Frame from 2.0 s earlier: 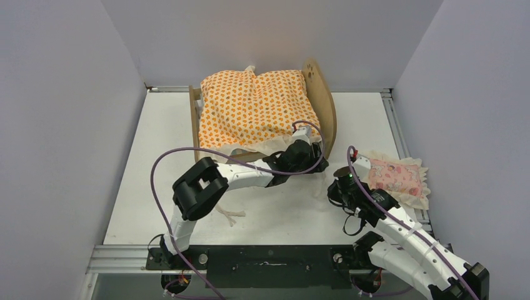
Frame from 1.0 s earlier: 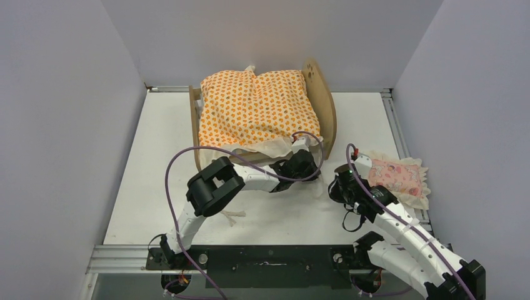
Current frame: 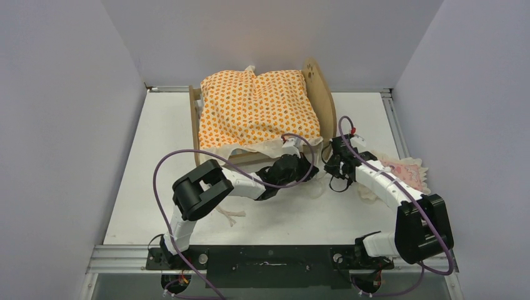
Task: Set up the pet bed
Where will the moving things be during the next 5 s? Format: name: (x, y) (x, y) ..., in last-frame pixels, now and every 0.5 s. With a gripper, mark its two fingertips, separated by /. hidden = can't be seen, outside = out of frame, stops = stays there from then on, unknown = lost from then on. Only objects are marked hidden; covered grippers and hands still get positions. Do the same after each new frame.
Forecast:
robot's left gripper: (317, 169)/(318, 169) (320, 168)/(321, 168) (321, 171)/(322, 171) (321, 171)/(322, 171) (321, 172)/(321, 172) (320, 174)/(321, 174) (322, 175)/(323, 175) (321, 179)/(325, 181) (312, 172)/(328, 180) (302, 163)/(316, 168) (310, 171)/(313, 173)
robot's right gripper: (328, 170)/(330, 171) (328, 170)/(330, 171) (320, 167)/(322, 168) (324, 168)/(325, 170) (328, 170)/(329, 172) (329, 173)/(330, 176) (329, 173)/(329, 175) (319, 170)/(320, 172) stops

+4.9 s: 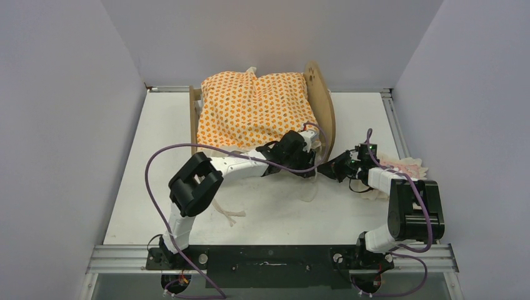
robot's left gripper: (308, 171)/(314, 174) (312, 172)/(312, 172) (311, 171)/(312, 171) (309, 169)/(310, 170) (310, 169)/(311, 170) (323, 143)/(324, 143) (321, 105)/(322, 106) (318, 92)/(319, 93) (311, 84)/(312, 85) (323, 101)/(324, 101) (344, 148)/(346, 151)
robot's right gripper: (316, 167)/(317, 169) (320, 166)/(324, 172) (316, 183)/(327, 188) (315, 186)/(323, 188) (320, 184)/(322, 185) (346, 176)/(348, 177) (341, 182)/(343, 184) (337, 192)/(339, 194) (334, 189)/(336, 191) (335, 184)/(336, 186) (341, 157)/(343, 159)

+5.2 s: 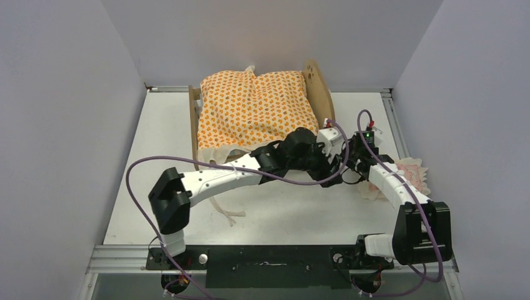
robot's left gripper: (330, 166)/(341, 178) (214, 117)/(237, 119) (201, 146)/(224, 146) (194, 155)/(217, 154) (193, 158)/(216, 157) (193, 157)/(217, 155) (211, 153)/(233, 156) (220, 147)/(242, 152) (221, 144)/(242, 150) (233, 149)/(239, 154) (224, 149)/(225, 149)
robot's right gripper: (341, 158)/(348, 163) (334, 138)/(355, 143) (306, 127)/(319, 124) (293, 124)/(302, 121) (304, 125)/(307, 124) (336, 174)/(347, 177) (311, 153)/(322, 159) (306, 147)/(311, 153) (333, 149)/(335, 151) (332, 149)/(334, 150) (346, 142)/(348, 143)

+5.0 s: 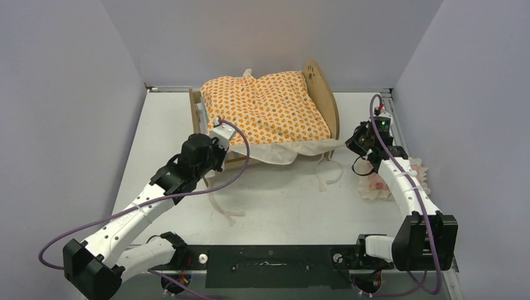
orange patterned cushion with white ruffle: (266, 117) (267, 120) (271, 120) (282, 122) (288, 126) (289, 126) stops
wooden pet bed frame: (266, 124) (267, 125) (272, 124) (285, 125) (292, 128) (292, 128) (288, 128) stops
robot's left gripper: (224, 150)/(225, 151) (215, 165)/(233, 174) (189, 143)/(211, 141) (199, 157)/(219, 156) (217, 159)/(235, 157) (231, 160)/(245, 158) (230, 153)/(236, 152) (229, 152)/(235, 151) (229, 152)/(234, 151) (227, 151)/(234, 150) (216, 154)/(234, 154)
robot's right gripper: (347, 142)/(350, 144) (344, 136)/(358, 143) (333, 123)/(347, 124) (353, 101)/(372, 103) (296, 139)/(313, 138) (276, 174)/(292, 173) (307, 181)/(309, 181) (273, 181)/(285, 178) (275, 179)/(278, 178) (289, 177)/(301, 174) (270, 192)/(283, 188)

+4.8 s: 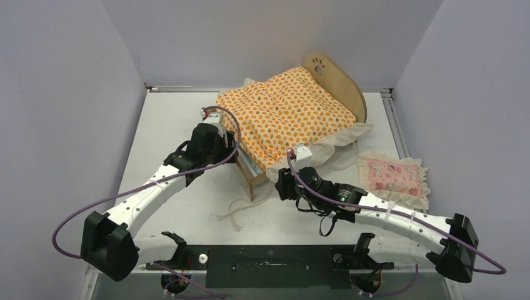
wooden pet bed frame: (287, 128) (287, 128) (287, 128) (287, 128) (291, 128) (295, 129) stops
robot's left gripper: (220, 153)/(236, 153) (206, 156)/(227, 157) (209, 167)/(228, 170) (234, 174)/(249, 183) (253, 171)/(267, 180) (252, 160)/(268, 169) (270, 161)/(275, 164) (283, 138)/(284, 138) (280, 145)/(281, 146) (277, 137)/(278, 138) (278, 151)/(279, 153)
robot's right gripper: (276, 185)/(289, 180) (263, 195)/(275, 193) (261, 191)/(264, 191) (266, 164)/(268, 164) (262, 157)/(264, 157) (268, 151)/(270, 151) (271, 153)/(273, 153) (285, 167)/(293, 165) (286, 171)/(291, 169) (300, 171)/(306, 170) (299, 172)/(307, 170)

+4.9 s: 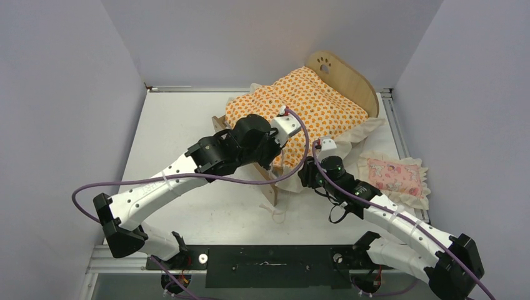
orange patterned cushion with white ruffle: (298, 125) (298, 125) (298, 125) (299, 125) (301, 125) (297, 125) (289, 123) stops
robot's left gripper: (278, 150)/(280, 151) (273, 150)/(280, 158) (245, 150)/(268, 159) (248, 163)/(257, 164) (236, 145)/(239, 145) (219, 145)/(239, 144) (218, 154)/(239, 154) (215, 155)/(236, 154) (213, 159)/(234, 158) (212, 166)/(232, 165) (222, 186)/(242, 184)
robot's right gripper: (299, 173)/(307, 171) (298, 173)/(307, 170) (297, 173)/(308, 169) (292, 185)/(302, 180) (280, 199)/(288, 193) (262, 195)/(268, 190) (257, 188)/(264, 181) (264, 190)/(270, 184) (270, 198)/(272, 196) (275, 213)/(276, 211) (254, 246)/(255, 243)

